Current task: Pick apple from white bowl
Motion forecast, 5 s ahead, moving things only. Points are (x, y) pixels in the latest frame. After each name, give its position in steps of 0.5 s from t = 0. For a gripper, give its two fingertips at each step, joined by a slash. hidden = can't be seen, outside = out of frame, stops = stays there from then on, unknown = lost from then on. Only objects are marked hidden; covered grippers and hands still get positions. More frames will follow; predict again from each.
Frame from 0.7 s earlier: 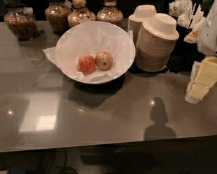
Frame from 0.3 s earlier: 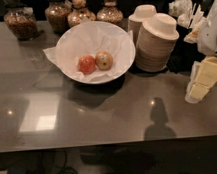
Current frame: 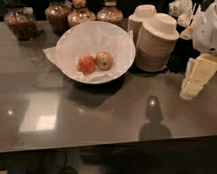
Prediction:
robot gripper with yellow fingers: (185, 97)/(181, 36) (158, 82)/(152, 22) (147, 75)/(142, 17) (140, 71)/(135, 16) (125, 65)/(120, 19) (119, 63)/(115, 27) (114, 62)/(112, 32) (111, 62)/(109, 35) (110, 65)/(107, 39) (108, 69)/(104, 41) (107, 72)/(101, 42)

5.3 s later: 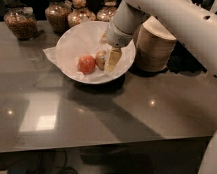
yellow-red apple with sticker: (104, 60) (104, 60) (104, 60) (104, 60) (104, 60) (104, 60) (104, 60) (104, 60) (104, 60) (105, 59) (105, 56)
robot gripper with yellow fingers: (107, 72)/(100, 41) (109, 68)/(103, 36) (110, 67)/(104, 33) (109, 68)/(104, 39) (107, 69)/(103, 42) (107, 71)/(102, 46) (106, 73)/(101, 48) (103, 71)/(100, 52) (103, 71)/(100, 52) (103, 70)/(101, 51) (104, 67)/(101, 48)

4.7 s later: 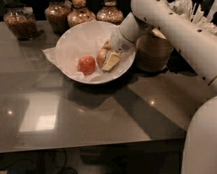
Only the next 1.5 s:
yellow-red apple with sticker: (105, 58) (105, 55) (105, 51) (105, 49)
robot gripper with yellow fingers: (104, 69)/(101, 50) (104, 66)/(101, 46) (105, 63)/(101, 42) (105, 61)/(101, 39)

